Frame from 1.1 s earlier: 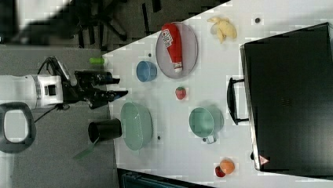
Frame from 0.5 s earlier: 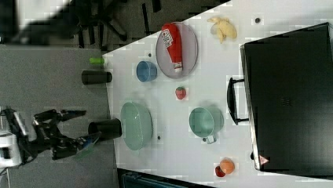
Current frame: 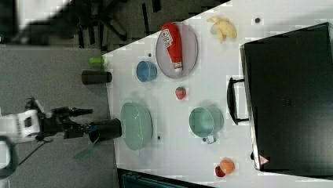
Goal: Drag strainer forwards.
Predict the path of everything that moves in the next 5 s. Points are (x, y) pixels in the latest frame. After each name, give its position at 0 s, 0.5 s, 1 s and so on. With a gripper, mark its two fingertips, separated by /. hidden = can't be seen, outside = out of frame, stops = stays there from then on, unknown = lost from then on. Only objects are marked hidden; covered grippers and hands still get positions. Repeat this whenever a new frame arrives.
green oval strainer: (136, 126) (136, 126) (136, 126) (137, 126) (137, 126) (136, 121) (135, 117) (134, 107) (132, 98) (130, 90) (129, 84)
black robot gripper: (93, 111)/(97, 128) (103, 122)/(108, 137) (113, 117)/(118, 134) (126, 113)/(130, 130) (137, 109)/(140, 126) (135, 103)/(139, 120) (134, 97)/(138, 114) (132, 87)/(136, 103) (130, 77)/(134, 94) (128, 69)/(132, 85) (127, 62)/(131, 78)

